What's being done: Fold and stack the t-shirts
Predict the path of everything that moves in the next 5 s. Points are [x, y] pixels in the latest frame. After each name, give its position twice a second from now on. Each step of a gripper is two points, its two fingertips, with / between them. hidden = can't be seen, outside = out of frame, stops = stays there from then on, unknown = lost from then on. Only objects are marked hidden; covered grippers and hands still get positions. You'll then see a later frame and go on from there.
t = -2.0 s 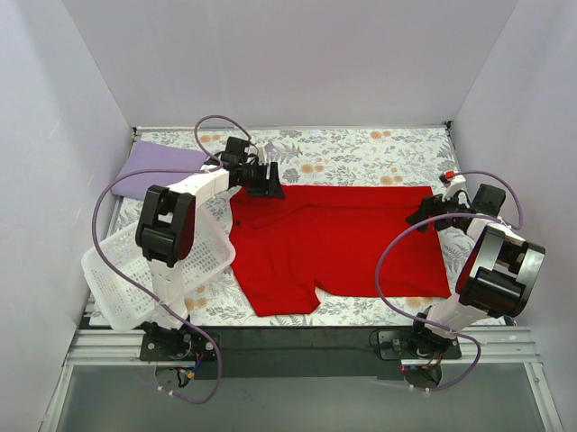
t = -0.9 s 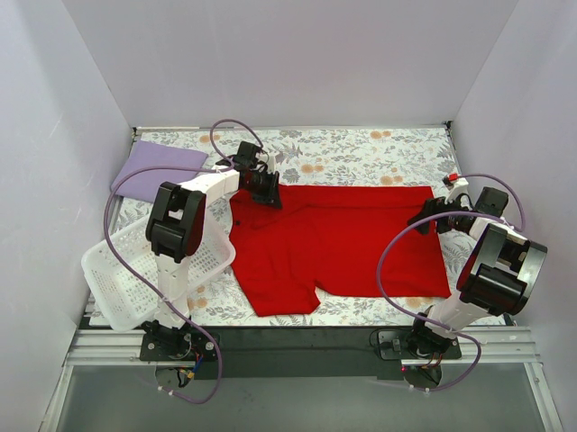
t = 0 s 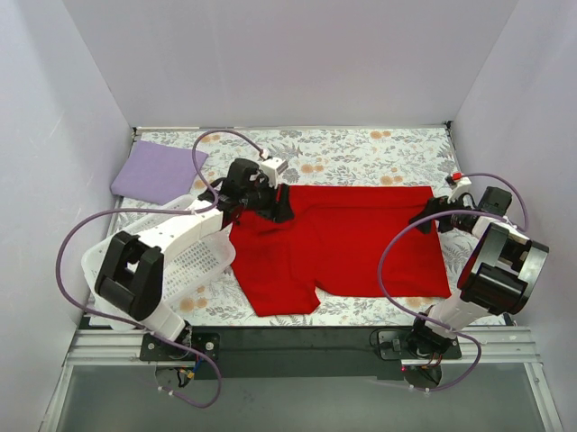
red t-shirt: [334, 245] [334, 245] [334, 245] [334, 245] [334, 245] [334, 245] [334, 245] [334, 245] [334, 244] [337, 232] [339, 225]
robot's left gripper: [282, 210]/[295, 216] [286, 213]/[299, 216] [294, 218]/[305, 221] [304, 229]/[314, 232] [254, 181]/[270, 181] [241, 184]/[253, 178] [242, 183]/[253, 177] [247, 181]/[255, 176] [251, 182]/[252, 181] [247, 175]/[249, 174] [247, 163]/[254, 159]
robot's right gripper: [410, 220]/[429, 215] [408, 222]/[427, 217] [408, 223]/[427, 218] [408, 224]/[427, 218] [421, 206]/[440, 202] [425, 190]/[443, 193] [422, 192]/[429, 193] [425, 193]/[426, 194] [427, 192]/[427, 192] [429, 181]/[429, 181] [424, 168]/[438, 170]

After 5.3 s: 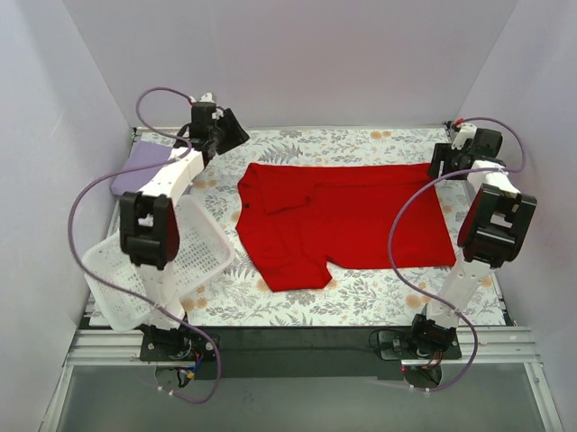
robot's left gripper: [236, 143]/[248, 136] [221, 192]/[241, 187] [216, 225]/[235, 224] [213, 235]/[233, 231] [227, 235]/[244, 230] [271, 223]/[285, 223] [276, 212]/[289, 214] [279, 211]/[287, 213] [283, 214]/[285, 214] [281, 212]/[283, 213] [278, 220]/[280, 220]
robot's right gripper: [427, 172]/[448, 173] [357, 247]/[357, 224] [311, 292]/[302, 272] [302, 281]/[302, 281] [315, 212]/[326, 193] [358, 226]/[370, 208] [371, 229]/[383, 215] [373, 228]/[386, 214] [375, 228]/[387, 214] [391, 240]/[405, 224] [453, 274]/[461, 257]

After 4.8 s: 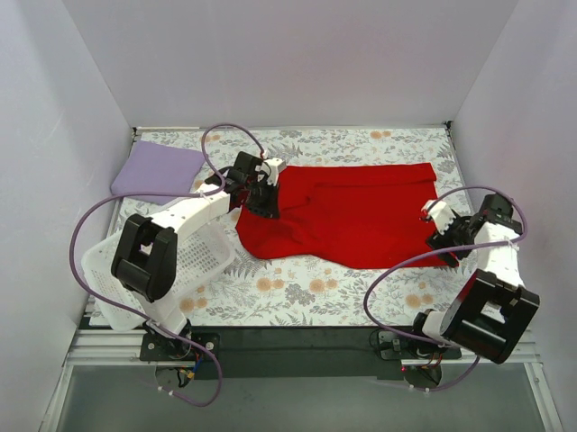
robot's left gripper: [278, 216]/[280, 217] [279, 220]/[281, 220] [281, 220]/[282, 220] [271, 215]/[272, 216] [266, 203]/[268, 203] [276, 195]/[277, 196] [290, 259]/[290, 261] [284, 294]/[284, 296] [287, 283]/[287, 285] [284, 288]/[283, 290] [283, 288]/[283, 290]
robot's right gripper: [438, 258]/[451, 240] [455, 276]/[461, 259] [455, 268]/[455, 268] [462, 249]/[462, 249] [460, 236]/[460, 236] [455, 225]/[455, 225] [451, 228]/[451, 228] [448, 232]/[448, 232] [444, 240]/[444, 240] [436, 242]/[447, 228] [344, 249]/[344, 234]

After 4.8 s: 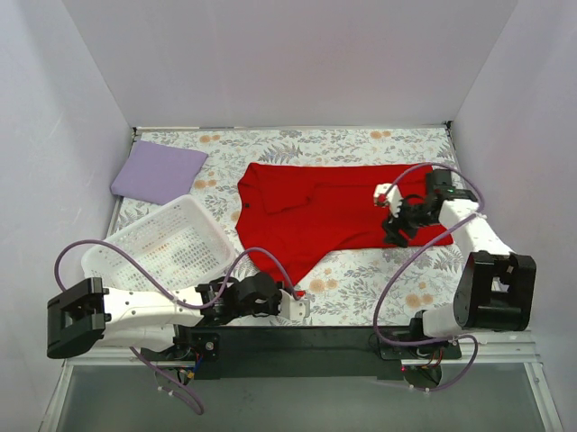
robot's left gripper: [282, 289]/[282, 291] [284, 284]/[284, 287] [283, 284]/[283, 287] [283, 284]/[283, 286] [282, 282]/[282, 284] [278, 264]/[279, 266] [279, 266]/[280, 268] [277, 260]/[278, 262] [284, 271]/[285, 274] [279, 272]/[280, 274] [278, 271]/[278, 273]
robot's right gripper: [383, 242]/[388, 224] [308, 248]/[307, 237] [300, 255]/[300, 246] [299, 256]/[300, 250] [304, 253]/[304, 253] [316, 268]/[316, 268] [327, 282]/[327, 282] [328, 283]/[326, 278] [405, 242]/[413, 229] [453, 237]/[463, 232] [446, 229]/[453, 227]

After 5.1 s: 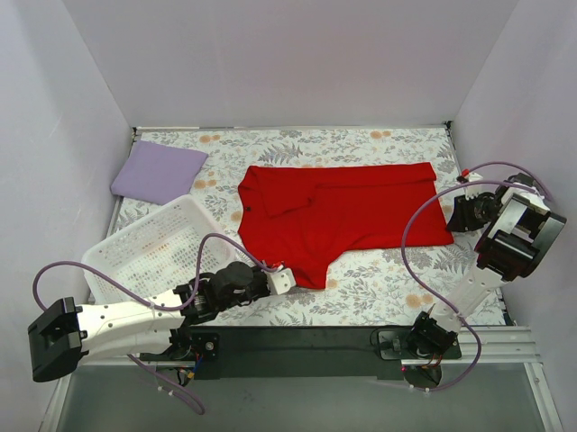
red t-shirt: [337, 216] [337, 216] [337, 214] [338, 210] [339, 207] [340, 203] [341, 201] [341, 199] stops
robot's left gripper: [278, 271]/[278, 273] [277, 270]/[278, 272] [270, 255]/[271, 257] [256, 235]/[258, 237] [247, 218]/[249, 220] [247, 196]/[249, 197] [251, 181]/[253, 183] [256, 173]/[257, 175] [257, 172]/[258, 173] [257, 174]/[258, 175] [245, 193]/[247, 195]
robot's right gripper: [447, 228]/[452, 227] [447, 225]/[447, 225] [450, 213]/[450, 213] [451, 211]/[451, 211] [454, 206]/[454, 206] [453, 198]/[453, 198] [453, 193]/[453, 193] [455, 192]/[455, 192] [453, 190]/[453, 190] [450, 193]/[450, 193] [466, 203]/[466, 203]

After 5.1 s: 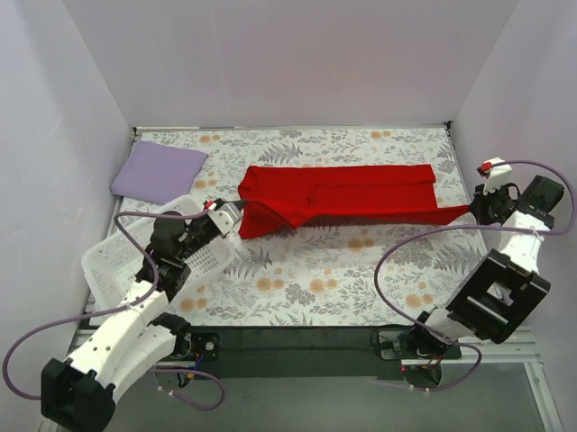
red t-shirt: [343, 196] [343, 213] [338, 215] [337, 209] [339, 204] [341, 202] stops
robot's left gripper: [247, 199]/[249, 201] [259, 240]/[260, 242] [264, 245]/[265, 247] [265, 220]/[266, 222] [261, 198]/[263, 200] [261, 193]/[263, 194] [262, 190]/[263, 192] [265, 181]/[266, 183] [268, 177]/[270, 178] [275, 168]/[276, 170] [279, 163]/[280, 165]
robot's right gripper: [469, 206]/[469, 206] [461, 236]/[461, 236] [465, 227]/[465, 227] [455, 211]/[455, 211] [453, 205]/[453, 205] [454, 205]/[454, 205] [453, 205]/[455, 204] [441, 205]/[452, 202] [424, 215]/[434, 211] [419, 218]/[430, 213] [419, 218]/[429, 214]

